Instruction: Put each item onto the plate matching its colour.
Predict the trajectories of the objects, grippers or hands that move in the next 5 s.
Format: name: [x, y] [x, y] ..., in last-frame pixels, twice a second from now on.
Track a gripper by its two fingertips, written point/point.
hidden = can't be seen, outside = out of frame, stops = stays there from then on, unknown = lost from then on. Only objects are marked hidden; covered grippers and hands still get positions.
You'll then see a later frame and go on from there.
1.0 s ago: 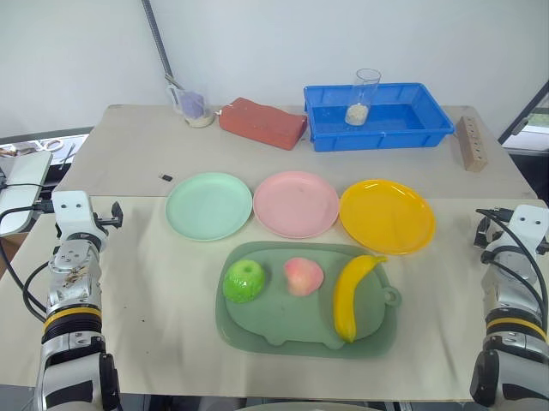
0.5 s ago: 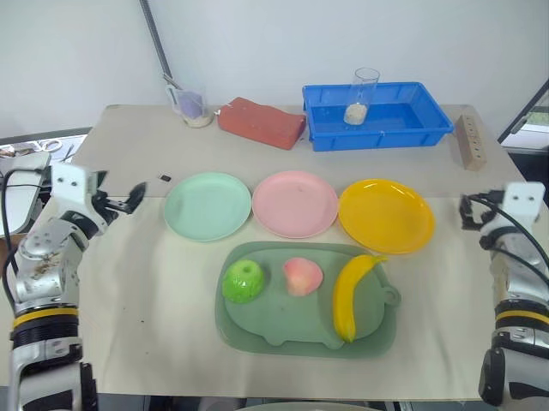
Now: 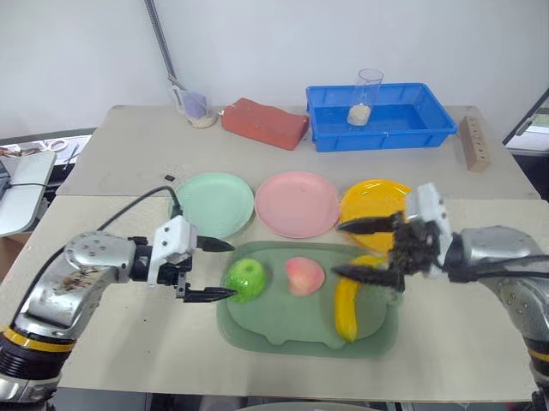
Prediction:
green apple: [244, 281] [231, 257] [215, 228] [199, 199] [188, 205] stops
pink peach: [305, 277] [305, 277] [305, 277] [305, 277] [305, 277] [306, 276] [310, 264] [305, 220] [301, 208] [299, 198] [293, 195]
left gripper: [235, 248]/[238, 292] [227, 234]/[234, 269] [209, 210]/[223, 235] [190, 186]/[213, 201] [215, 209]/[228, 245] [245, 251]/[246, 305] [243, 240]/[248, 291] [233, 193]/[250, 233] [236, 204]/[252, 244] [248, 226]/[259, 270] [262, 251]/[265, 302]
right gripper: [336, 227]/[331, 269] [309, 227]/[302, 270] [295, 203]/[281, 242] [280, 179]/[260, 214] [301, 225]/[288, 263] [307, 249]/[299, 287] [310, 247]/[301, 281] [311, 207]/[297, 234] [320, 200]/[308, 232] [333, 217]/[330, 255] [337, 257]/[354, 300]

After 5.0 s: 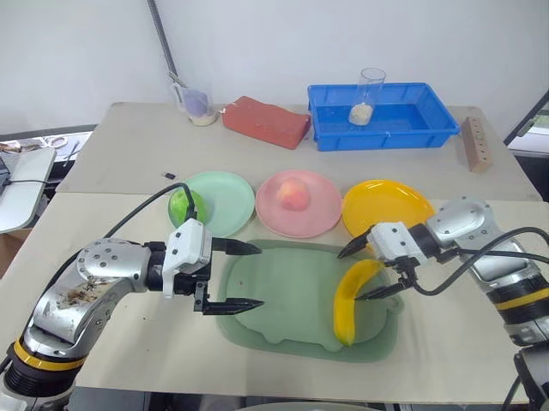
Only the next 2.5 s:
yellow banana: [349, 295] [349, 295] [350, 285] [365, 217] [380, 215] [380, 218]
left gripper: [262, 251]/[265, 302] [267, 266]/[265, 325] [261, 254]/[262, 309] [274, 195]/[289, 244] [257, 197]/[276, 236] [111, 187]/[150, 190]
right gripper: [337, 257]/[354, 300] [335, 271]/[358, 306] [351, 265]/[359, 283] [376, 203]/[367, 224] [413, 200]/[394, 217] [478, 195]/[445, 198]

